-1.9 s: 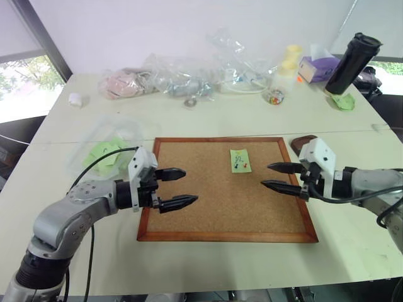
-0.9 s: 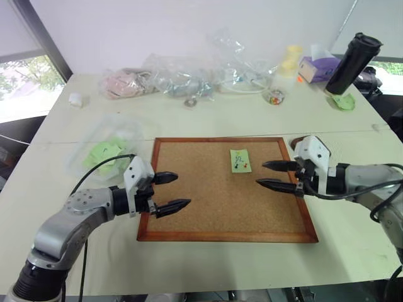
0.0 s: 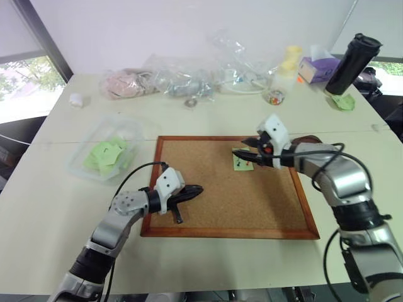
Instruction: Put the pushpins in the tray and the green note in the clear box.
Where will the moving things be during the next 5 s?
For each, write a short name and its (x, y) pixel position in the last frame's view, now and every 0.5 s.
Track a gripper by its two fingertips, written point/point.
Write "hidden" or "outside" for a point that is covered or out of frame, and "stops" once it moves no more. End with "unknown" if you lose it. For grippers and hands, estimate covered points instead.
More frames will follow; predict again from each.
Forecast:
yellow pushpin: hidden (241, 151) hidden hidden hidden hidden hidden (303, 153) hidden (303, 153) (303, 153)
right gripper: (232, 152)/(241, 142) (233, 155)/(242, 146) (237, 150)/(239, 150) (281, 144)/(283, 143) (308, 145)/(310, 144) (298, 150)/(315, 143) (298, 146)/(315, 141) (295, 145)/(310, 142) (249, 166)/(265, 150) (241, 171)/(252, 159) (243, 167)/(248, 162)

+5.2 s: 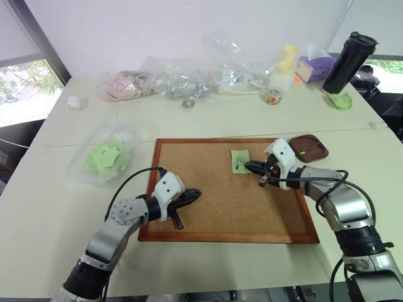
red pushpin: hidden hidden hidden hidden hidden hidden (247, 166) hidden hidden hidden (320, 150)
right gripper: (244, 165)/(246, 164) (242, 169)/(249, 162) (244, 166)/(247, 164) (246, 166)/(249, 164) (240, 165)/(251, 152) (235, 170)/(244, 158) (237, 172)/(245, 162) (248, 162)/(251, 160) (275, 144)/(276, 143) (315, 145)/(317, 145) (301, 147)/(316, 142)

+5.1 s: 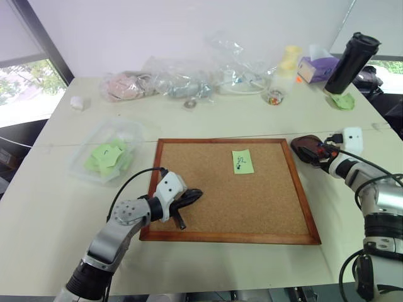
green paper note: (242, 162) (242, 162) (242, 162) (242, 162) (237, 158) (232, 161) (230, 161) (232, 163) (234, 165) (224, 169) (211, 177)
dark green pushpin: (238, 167) (238, 167) (238, 167) (238, 167) (235, 163) (231, 167) (230, 169) (228, 169) (228, 171) hidden hidden
left gripper: (203, 193)/(201, 191) (203, 193)/(201, 191) (203, 193)/(201, 191) (203, 193)/(201, 191) (203, 193)/(201, 191) (206, 174)/(198, 169) (216, 160)/(208, 158) (226, 155)/(220, 159) (229, 157)/(226, 159) (220, 164)/(218, 164) (208, 171)/(206, 171)
right gripper: (298, 147)/(316, 142) (271, 147)/(289, 139) (234, 172)/(250, 157) (234, 170)/(239, 165) (233, 164)/(235, 162) (229, 168)/(231, 166) (227, 169)/(230, 167) (226, 170)/(228, 168) (226, 172)/(228, 170) (254, 149)/(256, 148) (294, 134)/(296, 133)

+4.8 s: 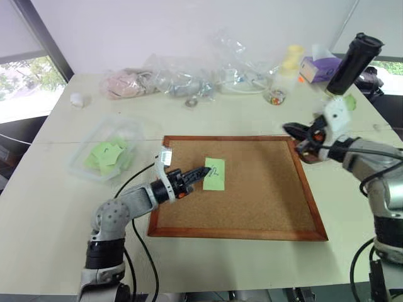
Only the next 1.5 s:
green paper note: (214, 174) (206, 181) (207, 185) (204, 182)
left gripper: (211, 169)/(208, 169) (204, 176)/(202, 174) (205, 179)/(203, 178) (202, 176)/(200, 175)
right gripper: (283, 127)/(285, 125) (311, 145)/(313, 144) (301, 148)/(317, 142) (268, 153)/(281, 140)

